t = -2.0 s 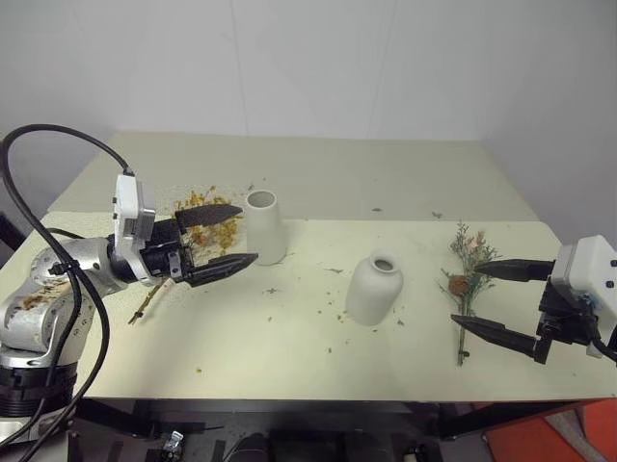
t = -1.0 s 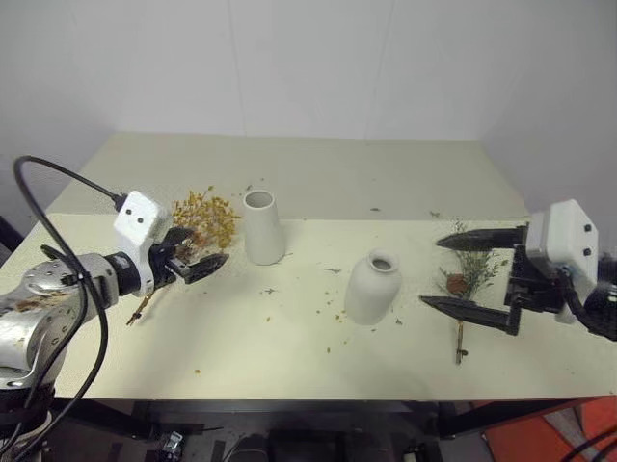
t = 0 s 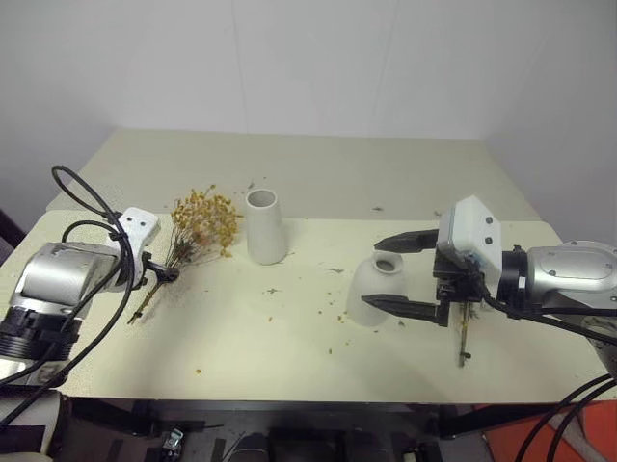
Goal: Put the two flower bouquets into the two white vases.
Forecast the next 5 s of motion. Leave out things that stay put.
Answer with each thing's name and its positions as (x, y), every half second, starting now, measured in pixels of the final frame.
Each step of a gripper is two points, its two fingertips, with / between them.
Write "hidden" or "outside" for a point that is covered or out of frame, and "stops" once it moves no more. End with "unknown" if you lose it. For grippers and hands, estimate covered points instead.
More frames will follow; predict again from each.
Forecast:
yellow flower bouquet: (193, 241) (191, 238) (174, 157) (162, 19) (228, 46) (230, 59) (234, 73) (247, 91) (258, 115) (266, 142) (272, 158)
left gripper: (158, 260)/(179, 274) (174, 259)/(179, 263) (156, 193)/(162, 195) (168, 36)/(173, 38) (241, 90)/(246, 91) (246, 101)/(250, 103) (251, 120)/(255, 123) (261, 137)/(264, 140) (264, 151)/(274, 158) (260, 159)/(282, 172) (245, 168)/(267, 190)
right gripper: (374, 246)/(362, 297) (382, 241)/(365, 291) (382, 241)/(365, 291) (384, 224)/(362, 272) (389, 218)/(361, 265) (394, 221)/(364, 267) (395, 220)/(365, 266) (395, 221)/(366, 266) (397, 222)/(367, 266) (399, 221)/(368, 264) (406, 220)/(374, 261)

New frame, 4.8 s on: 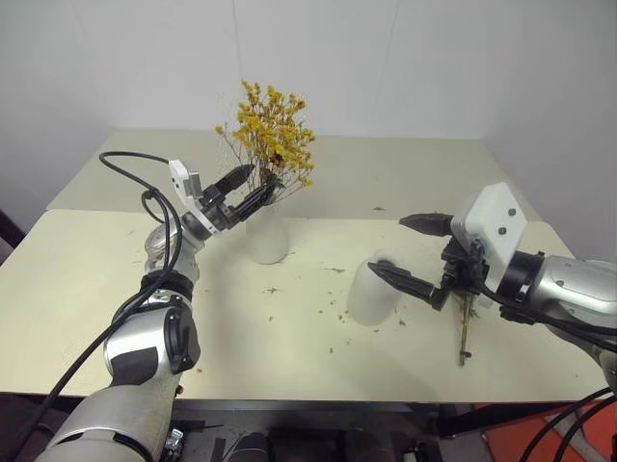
green bouquet with pine cone: (469, 283) (469, 283) (469, 283) (469, 283) (468, 282) (470, 274) (485, 227) (542, 112) (520, 100) (481, 120) (456, 142)
left gripper: (255, 166)/(279, 180) (230, 172)/(249, 205) (231, 190)/(243, 237) (305, 232)/(304, 280) (328, 246)/(323, 292) (331, 247)/(325, 294) (330, 245)/(324, 293) (326, 238)/(322, 286) stops
right gripper: (398, 221)/(367, 264) (419, 217)/(385, 256) (454, 226)/(416, 258) (493, 264)/(455, 288) (471, 292)/(452, 304) (464, 296)/(457, 299) (482, 254)/(475, 260) (513, 135)/(507, 137) (474, 137)/(467, 138) (429, 163)/(423, 164) (408, 183)/(402, 184)

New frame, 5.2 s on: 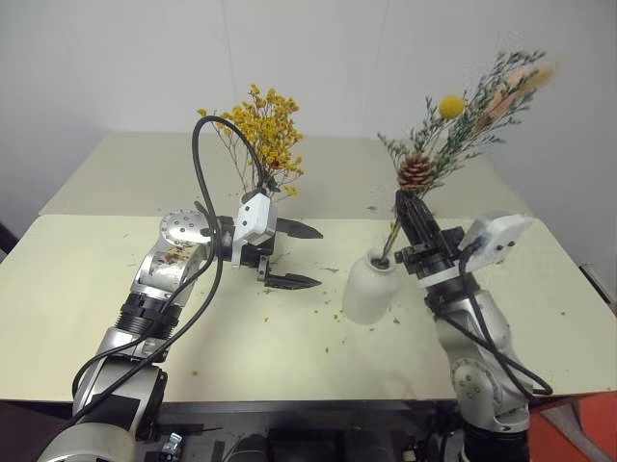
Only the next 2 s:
green bouquet with pine cone: (449, 150) (393, 227) stops
left gripper: (323, 237)/(322, 283) (324, 234)/(323, 280) (330, 231)/(329, 278) (243, 172)/(253, 223) (177, 212)/(192, 259)
right gripper: (404, 191)/(397, 192) (420, 218)/(370, 215) (433, 206)/(383, 217) (558, 172)/(501, 209) (524, 264)/(493, 307)

